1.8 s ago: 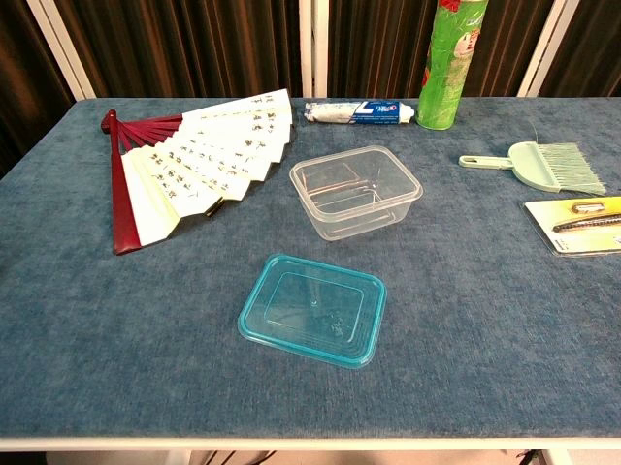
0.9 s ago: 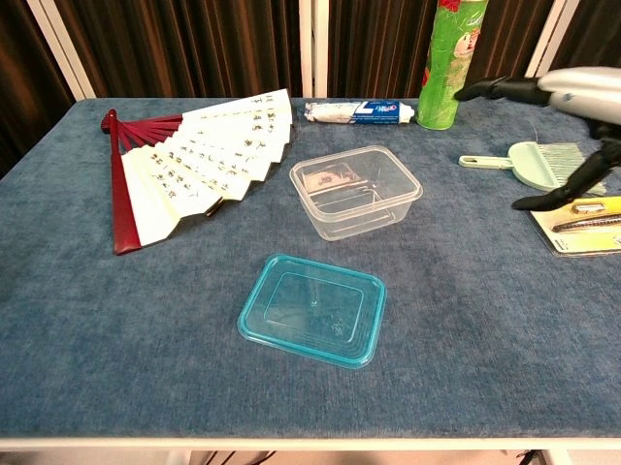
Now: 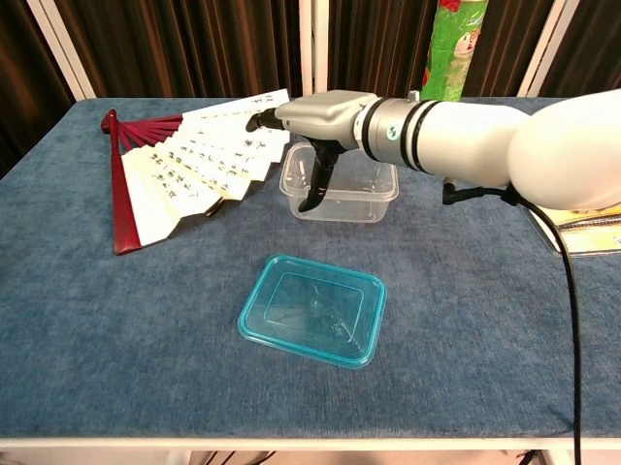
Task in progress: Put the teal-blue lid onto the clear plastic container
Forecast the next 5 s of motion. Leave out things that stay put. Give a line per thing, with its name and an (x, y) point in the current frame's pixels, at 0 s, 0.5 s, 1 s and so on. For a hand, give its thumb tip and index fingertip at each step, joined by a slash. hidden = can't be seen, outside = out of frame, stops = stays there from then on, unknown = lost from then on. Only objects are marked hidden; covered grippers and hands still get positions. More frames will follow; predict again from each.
teal-blue plastic lid: (312, 310) (312, 310) (312, 310) (312, 310) (312, 310) (312, 310) (312, 310) (313, 311) (303, 275) (282, 187) (319, 153)
left robot hand: outside outside outside (128, 300)/(235, 171) (201, 323)/(291, 216) (261, 342)/(337, 251) (268, 347)/(337, 255) (272, 360)/(340, 267) (265, 319)/(327, 229) (247, 230)/(304, 147) (290, 188)/(335, 121)
right robot hand: (301, 210)/(248, 130) (292, 200)/(250, 120) (373, 171)/(326, 64) outside outside outside outside outside outside outside outside

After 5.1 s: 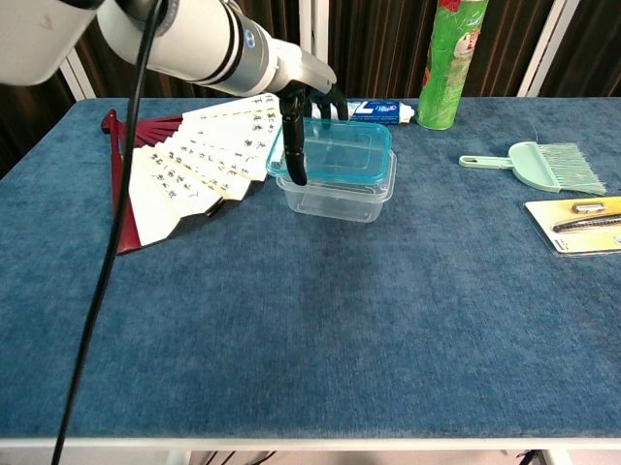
teal-blue plastic lid: (329, 150) (343, 163) (347, 160) (349, 158) (340, 164) (333, 170) stops
left robot hand: (302, 183)/(344, 119) (320, 193)/(358, 133) (323, 189)/(361, 130) (325, 186)/(364, 129) (317, 192)/(354, 136) (310, 199)/(345, 142) (308, 200)/(348, 139) (300, 203)/(354, 139) (287, 216)/(338, 150) (284, 212)/(338, 145) (273, 230)/(336, 168)

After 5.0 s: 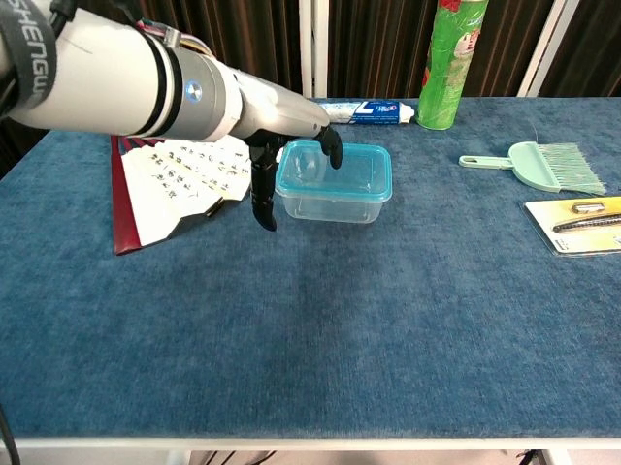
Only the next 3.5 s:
left robot hand: (273, 230)/(336, 168) (266, 247)/(321, 192) (273, 251)/(324, 194) (264, 249)/(314, 193) (267, 241)/(317, 185) (304, 232)/(354, 177) (322, 246)/(372, 190) (286, 200)/(330, 134)

